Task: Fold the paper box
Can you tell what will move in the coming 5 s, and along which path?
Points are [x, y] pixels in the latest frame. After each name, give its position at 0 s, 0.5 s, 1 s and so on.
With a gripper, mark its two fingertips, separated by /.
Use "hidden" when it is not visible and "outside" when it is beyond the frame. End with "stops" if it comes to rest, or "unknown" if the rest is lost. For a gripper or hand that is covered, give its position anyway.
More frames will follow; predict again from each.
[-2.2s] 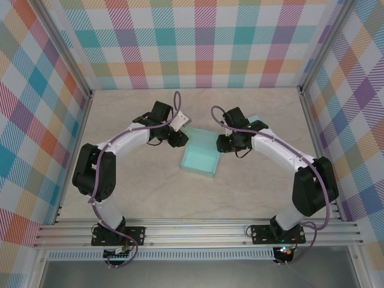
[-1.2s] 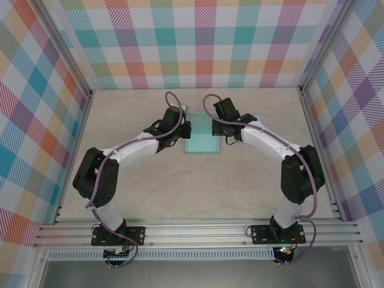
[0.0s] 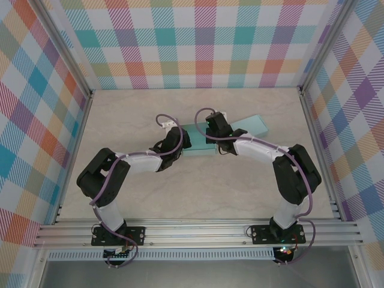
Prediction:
light teal paper box: [198, 140] [198, 142] [197, 143] [196, 145] [194, 146] [193, 146] [193, 147] stops
robot's left gripper: [182, 135]/[185, 134] [180, 139]/[184, 138] [171, 146]/[189, 143] [153, 148]/[173, 145] [148, 147]/[169, 143] [155, 135]/[177, 132] [161, 141]/[182, 139] [162, 149]/[182, 146] [164, 150]/[182, 147] [166, 146]/[179, 142] [170, 149]/[176, 146]
robot's right gripper: [214, 132]/[214, 132] [213, 137]/[213, 137] [214, 140]/[214, 140] [212, 149]/[215, 149] [211, 155]/[221, 154] [209, 137]/[232, 134] [206, 138]/[226, 138] [206, 149]/[226, 150] [206, 151]/[226, 153] [207, 145]/[225, 151] [201, 147]/[216, 155]

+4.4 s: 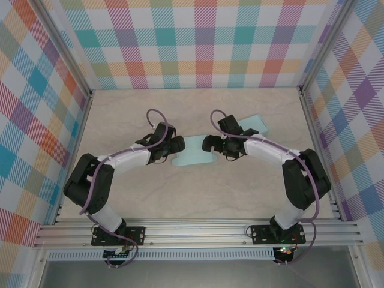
light teal paper box: [194, 151] [193, 150] [192, 149] [191, 144] [189, 142] [191, 145] [201, 141] [205, 151] [204, 150] [203, 153] [202, 158]
robot's left gripper: [165, 146]/[179, 143] [169, 148]/[178, 146] [172, 146]/[175, 145] [172, 143]/[173, 143] [171, 142]/[172, 142] [165, 138]/[174, 136] [185, 148]/[198, 167] [189, 146]/[198, 165] [194, 147]/[199, 160] [195, 153]/[197, 161] [188, 155]/[189, 163]
robot's right gripper: [207, 147]/[226, 152] [202, 146]/[217, 155] [198, 145]/[211, 154] [196, 143]/[207, 152] [196, 144]/[200, 148] [199, 146]/[203, 150] [208, 143]/[212, 149] [210, 153]/[213, 159] [209, 151]/[213, 158] [209, 151]/[214, 160] [216, 147]/[226, 158]

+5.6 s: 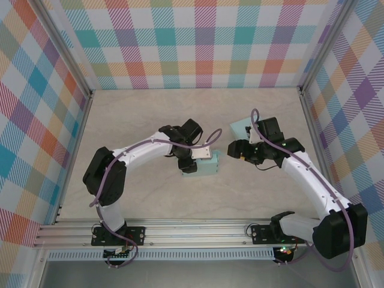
robot's right gripper: [228, 152]/[240, 156] [222, 149]/[232, 150] [215, 152]/[223, 152] [215, 152]/[220, 151] [215, 153]/[223, 153] [215, 152]/[226, 150] [216, 158]/[227, 154] [216, 156]/[218, 155] [216, 156]/[217, 156] [214, 154]/[214, 154] [213, 154]/[214, 154]

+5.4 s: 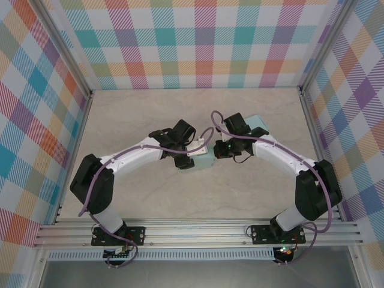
robot's left gripper: [188, 150]/[191, 163] [185, 142]/[191, 156] [172, 139]/[182, 149] [165, 143]/[174, 150] [169, 147]/[173, 150] [175, 149]/[176, 150] [175, 151]/[176, 152] [173, 149]/[179, 151] [169, 146]/[175, 148] [169, 147]/[170, 147] [173, 147]/[173, 147]

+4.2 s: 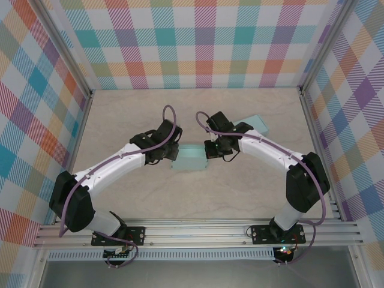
light teal paper box: [190, 157] [190, 157] [190, 157] [190, 157] [190, 157] [191, 157] [193, 155] [195, 153] [197, 151] stops
robot's left gripper: [166, 146]/[172, 148] [171, 148]/[171, 148] [173, 148]/[173, 148] [172, 149]/[172, 149] [171, 148]/[171, 148] [172, 148]/[172, 148] [177, 147]/[177, 147] [179, 143]/[179, 143] [180, 144]/[180, 144] stops
robot's right gripper: [209, 154]/[209, 154] [209, 154]/[209, 154] [209, 154]/[209, 154] [209, 154]/[209, 154] [207, 154]/[208, 154] [207, 154]/[208, 154] [212, 149]/[212, 149] [211, 151]/[222, 149] [212, 135]/[228, 137] [207, 136]/[221, 140] [208, 140]/[217, 143]

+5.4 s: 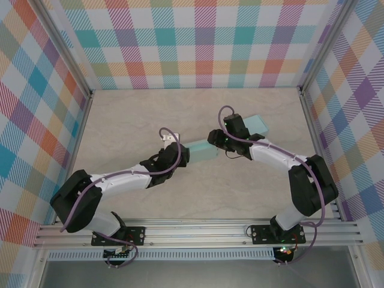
robot's left gripper: [172, 150]/[185, 150] [171, 154]/[190, 154] [171, 145]/[190, 141] [175, 153]/[186, 148] [180, 152]/[185, 150] [182, 151]/[186, 149] stops
robot's right gripper: [210, 139]/[218, 142] [210, 138]/[217, 141] [210, 139]/[217, 141] [210, 139]/[217, 142] [209, 140]/[219, 143] [205, 143]/[223, 147] [199, 148]/[219, 148] [201, 145]/[221, 145] [198, 143]/[219, 141] [203, 142]/[218, 140] [209, 139]/[219, 141]

